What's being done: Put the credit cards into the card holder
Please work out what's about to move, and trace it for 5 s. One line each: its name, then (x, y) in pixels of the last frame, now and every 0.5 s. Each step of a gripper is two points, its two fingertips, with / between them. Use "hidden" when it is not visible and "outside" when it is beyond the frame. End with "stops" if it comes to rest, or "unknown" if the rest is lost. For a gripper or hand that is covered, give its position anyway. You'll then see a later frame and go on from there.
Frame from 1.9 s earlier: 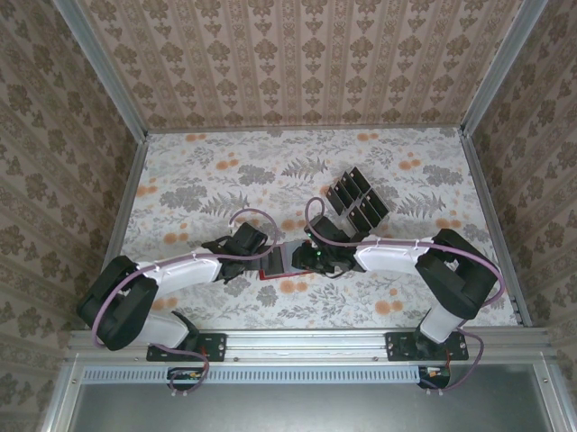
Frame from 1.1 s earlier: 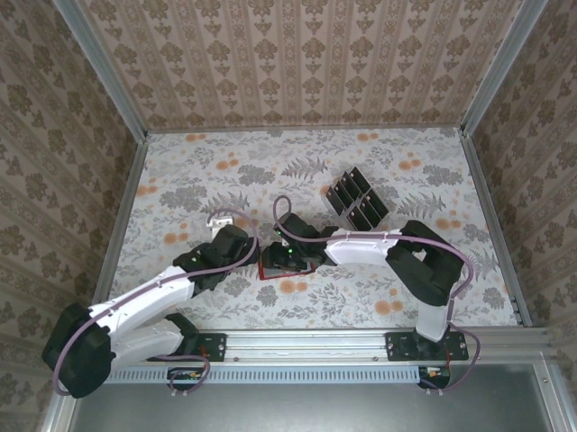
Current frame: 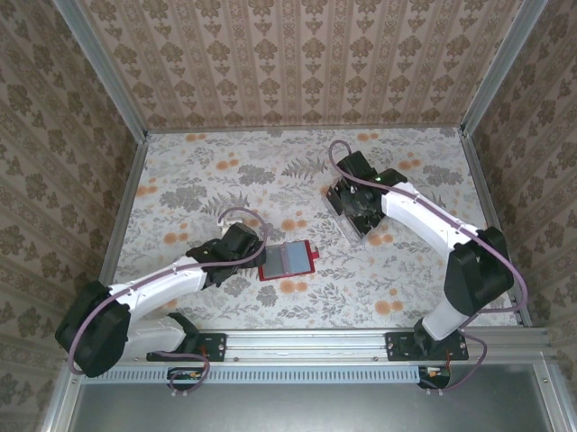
black credit card: (359, 220) (357, 219) (355, 217) (353, 216) (350, 212) (321, 219) (298, 242) (291, 255) stops
robot's left gripper: (225, 250)/(257, 248) (227, 250)/(258, 248) (227, 249)/(259, 247) (228, 250)/(259, 248) (228, 250)/(259, 248) (234, 248)/(266, 248) (234, 256)/(266, 258) (232, 257)/(263, 259) (238, 254)/(269, 256) (234, 259)/(266, 260) (233, 260)/(264, 260)
robot's right gripper: (351, 207)/(364, 205) (357, 215)/(366, 213) (358, 218)/(364, 216) (358, 217)/(361, 216) (356, 215)/(357, 215) (329, 209)/(330, 208) (291, 246)/(292, 246) (298, 253)/(299, 253) stops

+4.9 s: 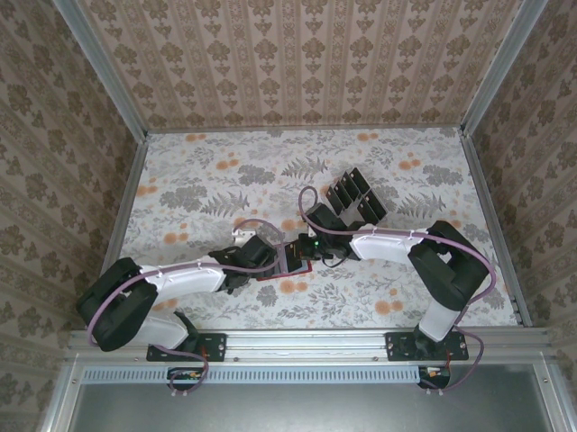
black credit card: (293, 257) (291, 254) (287, 251) (284, 252) (284, 254) (283, 255) (282, 258) stops
robot's left gripper: (233, 260)/(264, 260) (233, 261)/(264, 260) (232, 261)/(264, 260) (232, 261)/(264, 260) (232, 261)/(264, 260) (232, 261)/(264, 260) (225, 263)/(256, 261) (217, 269)/(248, 266) (218, 269)/(250, 265) (218, 269)/(250, 265) (212, 266)/(244, 260)
robot's right gripper: (298, 251)/(299, 251) (294, 249)/(295, 249) (289, 245)/(290, 245) (287, 247)/(288, 247) (290, 249)/(290, 250) (288, 252)/(288, 252) (288, 254)/(288, 254) (288, 255)/(288, 256) (286, 256)/(286, 256) (282, 257)/(282, 257) (279, 255)/(288, 257)

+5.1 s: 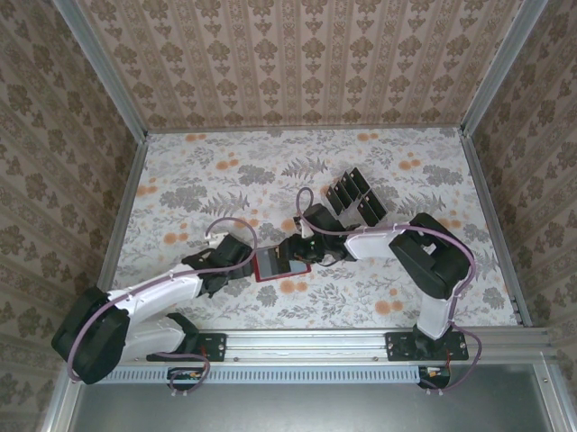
black credit card: (279, 260) (286, 259) (286, 259) (282, 261) (278, 262) (274, 263) (269, 264) stops
robot's right gripper: (280, 254)/(289, 256) (289, 254)/(301, 255) (297, 249)/(301, 249) (296, 254)/(298, 253) (290, 257)/(291, 257) (282, 260)/(284, 259) (277, 260)/(280, 259) (285, 258)/(289, 258) (286, 258)/(288, 258) (281, 265)/(282, 265) (278, 267)/(279, 266)

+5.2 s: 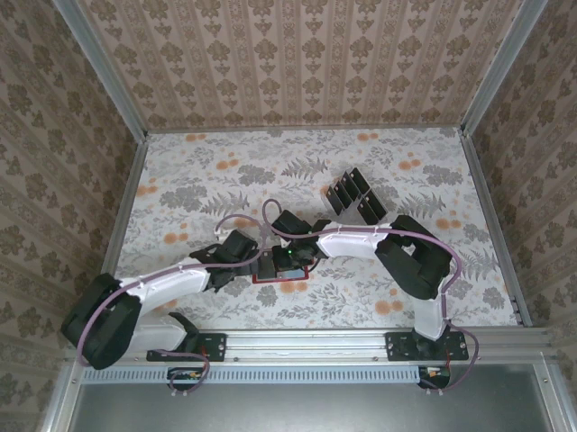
robot's left gripper: (220, 261)/(251, 258) (217, 255)/(249, 251) (231, 261)/(262, 261) (225, 263)/(256, 262) (224, 263)/(255, 263) (226, 258)/(257, 258) (239, 262)/(270, 267) (249, 257)/(280, 263) (248, 259)/(279, 265) stops
robot's right gripper: (277, 266)/(279, 266) (281, 258)/(286, 257) (288, 252)/(298, 251) (287, 254)/(297, 252) (285, 256)/(295, 255) (277, 256)/(288, 255) (273, 255)/(285, 255) (273, 255)/(285, 255) (272, 254)/(284, 255) (278, 254)/(290, 254) (282, 257)/(294, 258)

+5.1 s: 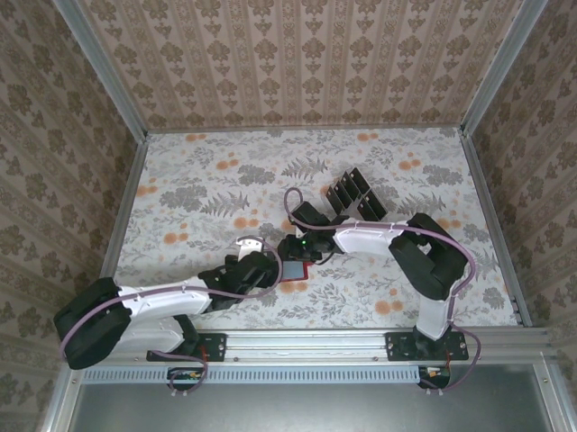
robot's left gripper: (244, 258)/(275, 262) (247, 257)/(278, 262) (248, 261)/(278, 268) (249, 263)/(279, 268) (249, 263)/(279, 268) (240, 258)/(272, 261) (211, 263)/(243, 260) (209, 265)/(240, 261) (213, 264)/(246, 261) (218, 262)/(250, 260) (218, 264)/(250, 262)
robot's right gripper: (281, 257)/(293, 257) (274, 255)/(286, 256) (274, 255)/(286, 256) (276, 247)/(288, 249) (283, 247)/(295, 249) (277, 254)/(289, 256) (250, 261)/(263, 261) (247, 260)/(260, 260) (305, 194)/(319, 194) (326, 195)/(336, 190) (331, 198)/(340, 194)

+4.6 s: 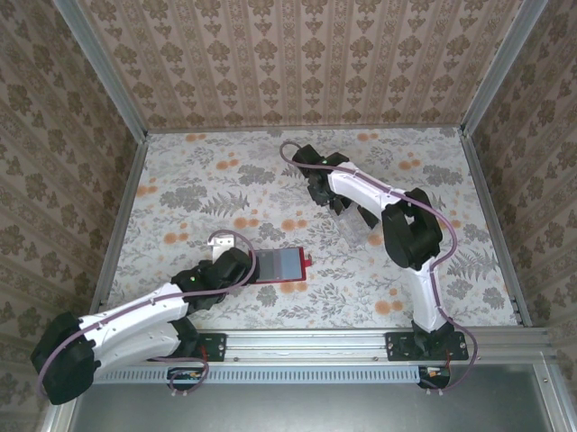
black credit card: (334, 201) (334, 201) (334, 201) (334, 201) (334, 199) (334, 197) (333, 194) (315, 216) (298, 238) (284, 256) (286, 260)
robot's right gripper: (329, 197)/(338, 192) (332, 197)/(339, 193) (332, 197)/(336, 195) (332, 197)/(335, 196) (331, 197)/(333, 196) (333, 197)/(335, 196) (333, 197)/(333, 196) (324, 180)/(325, 180) (297, 241)/(298, 241) (284, 252)/(285, 252) (289, 260)/(290, 260)

